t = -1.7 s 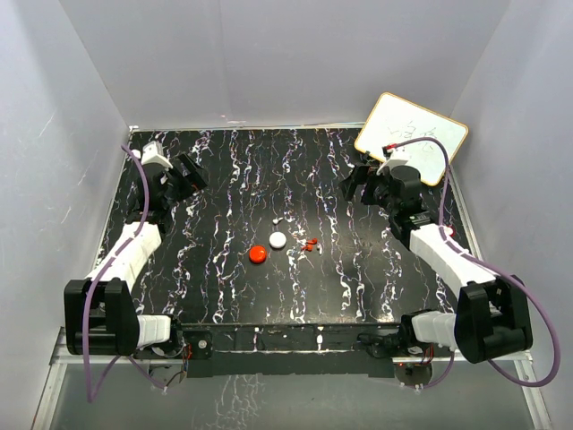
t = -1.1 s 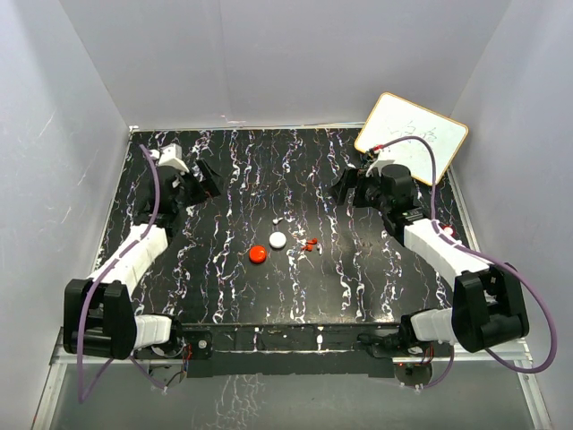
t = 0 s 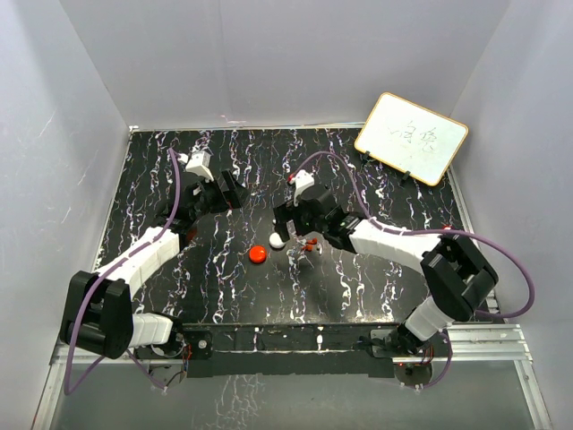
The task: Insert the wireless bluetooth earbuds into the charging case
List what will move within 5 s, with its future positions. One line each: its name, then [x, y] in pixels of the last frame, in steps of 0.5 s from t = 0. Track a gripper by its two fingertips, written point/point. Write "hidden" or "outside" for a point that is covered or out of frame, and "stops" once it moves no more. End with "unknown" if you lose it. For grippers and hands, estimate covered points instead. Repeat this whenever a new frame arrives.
white round charging case: [278, 240] [278, 240] [278, 240] hidden hidden hidden [289, 216] [286, 218] [281, 218] [278, 216] [276, 216]
robot's left gripper: [225, 195]/[250, 191] [223, 197]/[248, 192] [222, 199]/[248, 194] [221, 201]/[246, 196] [220, 202]/[246, 197] [222, 203]/[248, 198] [241, 205]/[262, 203] [250, 206]/[266, 205] [263, 211]/[275, 211] [269, 217]/[278, 215] [273, 215]/[277, 214]
robot's right gripper: [275, 228]/[300, 216] [273, 248]/[295, 235] [271, 247]/[290, 236] [267, 246]/[282, 238] [267, 246]/[283, 236] [275, 245]/[286, 237] [284, 222]/[295, 211] [279, 223]/[289, 212] [275, 227]/[284, 215] [270, 223]/[278, 211] [269, 224]/[277, 211]

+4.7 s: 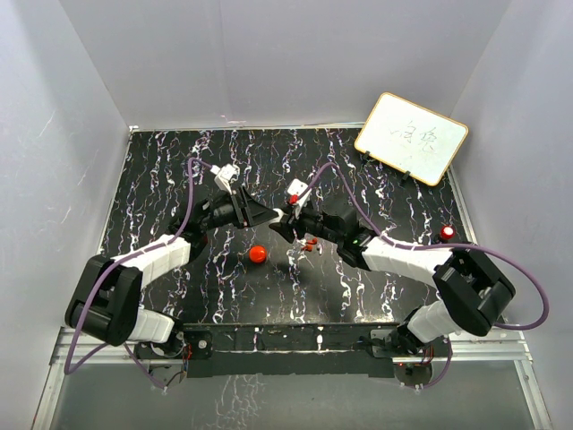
robot's left gripper: [270, 215]/[278, 214] [273, 215]/[276, 214] [274, 215]/[276, 215] [273, 216]/[275, 216] [271, 212]/[274, 212] [271, 208]/[273, 208] [273, 200]/[276, 201] stops
robot's right gripper: [270, 224]/[278, 211] [269, 224]/[277, 211] [269, 224]/[277, 211] [264, 224]/[279, 202] [283, 197]/[307, 180] [289, 207]/[307, 201] [286, 211]/[296, 207] [281, 210]/[285, 210] [279, 208]/[280, 208] stops

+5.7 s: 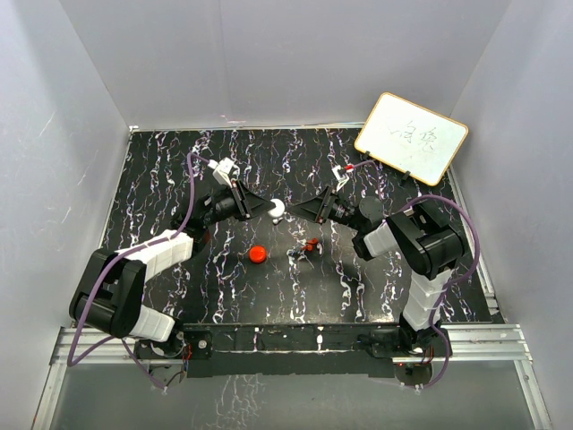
robot's right gripper: [287, 208]/[288, 208] [284, 206]/[285, 206] [283, 208]/[284, 208] [281, 209]/[283, 209] [280, 208]/[283, 209] [284, 207]/[289, 208] [291, 200]/[298, 198] [287, 206]/[294, 204] [284, 208]/[291, 207] [284, 206]/[292, 205] [287, 204]/[295, 202]

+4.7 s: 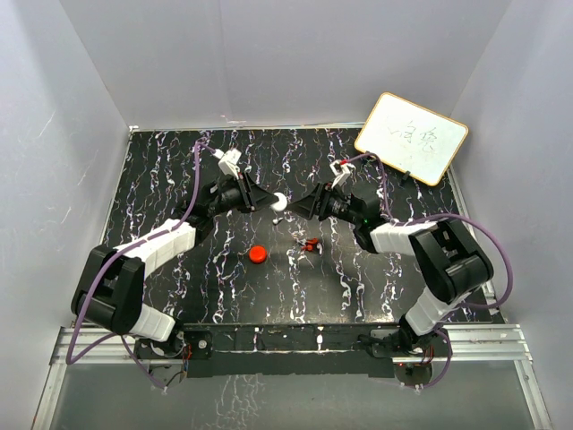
white round charging case: [278, 202] [278, 202] [278, 202] [279, 202] [279, 202] [280, 202] [280, 201] [280, 201] [280, 200] [270, 195] [261, 190]
robot's left gripper: [276, 199]/[279, 198] [275, 199]/[278, 199] [277, 199]/[280, 198] [276, 200]/[279, 199] [278, 199]/[281, 199] [278, 200]/[281, 200] [279, 199]/[281, 198] [279, 198]/[282, 198] [279, 197]/[282, 197] [275, 196]/[277, 195] [257, 188]/[259, 186]

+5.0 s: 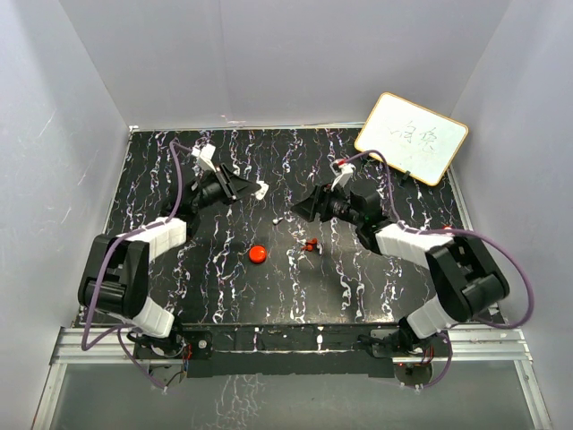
robot's left gripper: [258, 187]/[260, 186] [257, 195]/[257, 193] [255, 196]/[257, 195] [266, 201]/[267, 200] [271, 203]/[273, 202] stops
robot's right gripper: [292, 207]/[303, 205] [302, 213]/[316, 208] [292, 211]/[304, 208] [278, 205]/[285, 203] [276, 204]/[281, 203] stops

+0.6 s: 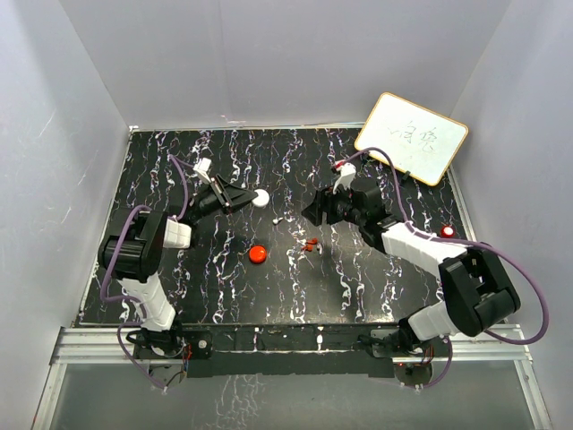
robot's left gripper: [257, 196]/[258, 194] [258, 197]/[260, 196] [270, 203]/[271, 202] stops
robot's right gripper: [302, 212]/[316, 207] [285, 211]/[295, 208] [277, 204]/[283, 202] [276, 203]/[280, 202] [276, 204]/[278, 204] [276, 204]/[278, 204] [276, 204]/[277, 204] [277, 203]/[278, 203] stops

